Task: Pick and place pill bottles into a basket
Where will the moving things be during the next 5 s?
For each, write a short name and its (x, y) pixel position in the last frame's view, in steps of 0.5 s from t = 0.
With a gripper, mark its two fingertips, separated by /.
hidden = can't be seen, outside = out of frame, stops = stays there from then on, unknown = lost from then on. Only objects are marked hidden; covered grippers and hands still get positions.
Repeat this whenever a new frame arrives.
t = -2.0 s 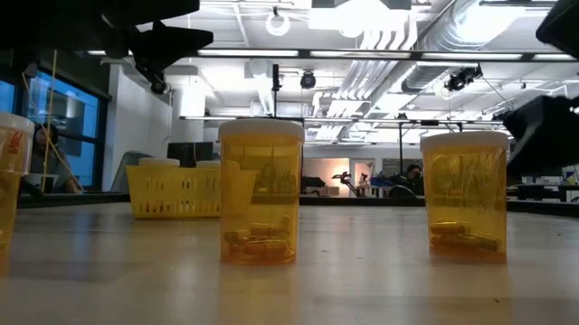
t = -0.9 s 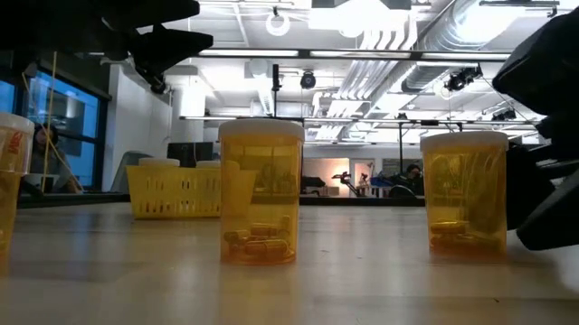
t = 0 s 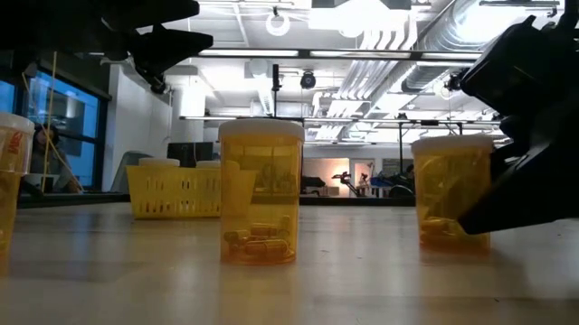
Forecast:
amber pill bottle with white cap: (453, 193) (442, 185) (360, 114) (270, 56) (250, 39) (248, 41) (247, 40) (245, 39) (240, 31) (227, 48) (211, 72)
robot's left gripper: (212, 42)/(196, 5) (212, 42)/(196, 6) (213, 44)/(203, 12) (218, 45)/(204, 13) (232, 33)/outside (251, 44)/(241, 15) (252, 50)/(237, 21) (256, 42)/(243, 14) (258, 35)/(245, 8) (257, 33)/(251, 16) (244, 17)/(239, 1)
robot's right gripper: (461, 226)/(423, 228) (446, 214)/(424, 217) (347, 122)/(344, 133) (255, 66)/(258, 79) (237, 53)/(240, 66) (238, 55)/(240, 67) (237, 57)/(239, 69) (234, 49)/(237, 62) (229, 37)/(231, 51) (228, 32)/(231, 50) (242, 55)/(244, 75)

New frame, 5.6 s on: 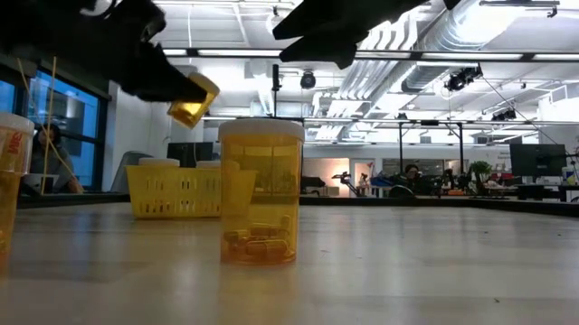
amber pill bottle with white cap: (193, 100) (183, 118) (183, 127) (186, 135) (189, 144) (184, 178) (183, 187) stops
robot's left gripper: (204, 98)/(206, 93) (191, 114)/(193, 106) (195, 132)/(196, 125) (198, 144)/(200, 138) (200, 143)/(202, 136) (199, 145)/(203, 136) (204, 131)/(207, 120) (206, 122)/(206, 111) (207, 119)/(206, 116) (194, 91)/(193, 89) (138, 104)/(138, 102)
robot's right gripper: (274, 35)/(279, 56) (274, 35)/(279, 56) (274, 36)/(280, 56) (274, 37)/(280, 56) (274, 37)/(279, 56) (274, 37)/(279, 56) (274, 40)/(281, 58) (278, 50)/(286, 66) (286, 64)/(295, 74) (316, 18)/(317, 29) (355, 23)/(355, 29)

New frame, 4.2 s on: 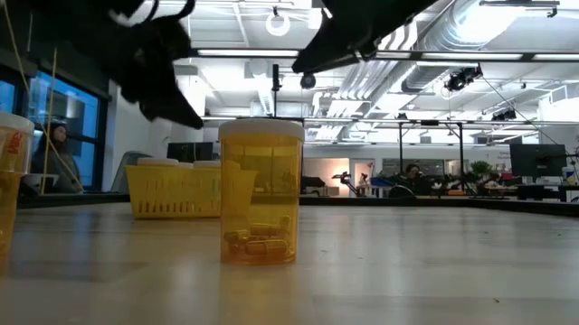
amber pill bottle with white cap: (216, 188) (216, 188) (216, 188) (216, 188) (216, 188) (216, 188) (216, 188) (212, 188) (204, 188) stops
robot's left gripper: (202, 126)/(202, 124) (174, 95)/(173, 94) (136, 119)/(136, 118) (143, 138)/(143, 138) (150, 152)/(150, 152) (154, 171)/(154, 171) (173, 170)/(173, 170) (146, 173)/(146, 173) (130, 171)/(130, 170) (143, 168)/(143, 165) (155, 170)/(155, 168)
robot's right gripper: (293, 69)/(303, 71) (350, 9)/(349, 18) (353, 34)/(353, 40) (353, 46)/(353, 51) (354, 49)/(353, 53) (354, 52)/(353, 55) stops

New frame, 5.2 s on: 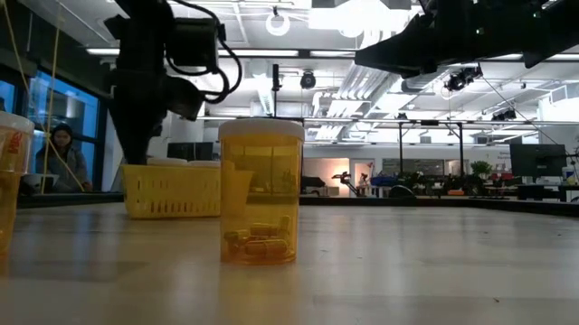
amber pill bottle with white cap: (166, 186) (165, 187) (165, 187) (165, 187) (172, 187) (178, 187) stops
robot's left gripper: (136, 172)/(136, 171) (128, 155)/(128, 154) (137, 144)/(137, 142) (128, 165)/(127, 164) (150, 171)/(149, 171) (145, 152)/(144, 151) (172, 74)/(169, 70) (172, 89)/(164, 82) (112, 84)/(57, 38) (26, 112)/outside outside
robot's right gripper: (355, 57)/(354, 60) (355, 57)/(354, 60) (355, 59)/(354, 62) (355, 61)/(354, 64) (355, 61)/(354, 64) (355, 61)/(354, 64) (356, 62)/(355, 65) (363, 28)/(358, 34) outside/(367, 9) outside/(359, 12) outside/(355, 8)

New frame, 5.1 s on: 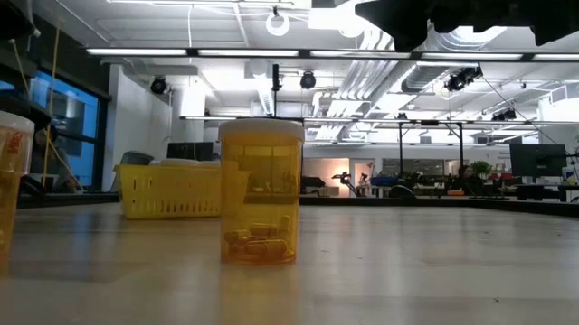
amber pill bottle with red lettering: (3, 185) (4, 185) (5, 184) (8, 180) (20, 152) (32, 125) (83, 123) (134, 121) (144, 132) (145, 134) (143, 164)
robot's left gripper: outside outside (17, 224)/outside (43, 224)/outside (33, 221)/outside (79, 170)/(9, 157) (149, 107)/(136, 94) (155, 136)/(156, 135) (148, 159)/(151, 162) (152, 162)/(156, 163) (148, 165)/(153, 167)

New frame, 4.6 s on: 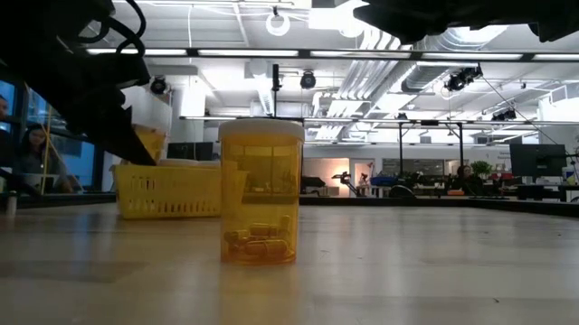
amber pill bottle with red lettering: (145, 134) (142, 172) (141, 185) stops
amber pill bottle with white cap: (261, 191) (261, 191) (261, 191) (261, 191) (261, 191) (261, 191) (261, 191) (253, 191) (252, 190) (222, 149) (163, 80)
robot's left gripper: (152, 162)/(155, 164) (149, 163)/(155, 165) (183, 110)/(181, 89) (183, 83)/(162, 53) (175, 95)/(157, 72) (170, 102)/(151, 82) (167, 105)/(146, 87) (167, 106)/(144, 90) (167, 106)/(144, 90) (161, 109)/(139, 94) (140, 95)/(125, 77)
robot's right gripper: outside/(352, 12) outside/(352, 12) outside/(352, 13) (392, 2)/(362, 40) (402, 80)/(362, 109) (327, 168)/(300, 181) (290, 163)/(262, 183) (259, 164)/(235, 187) (255, 166)/(237, 183) (220, 123)/(214, 144) (158, 66)/(165, 80)

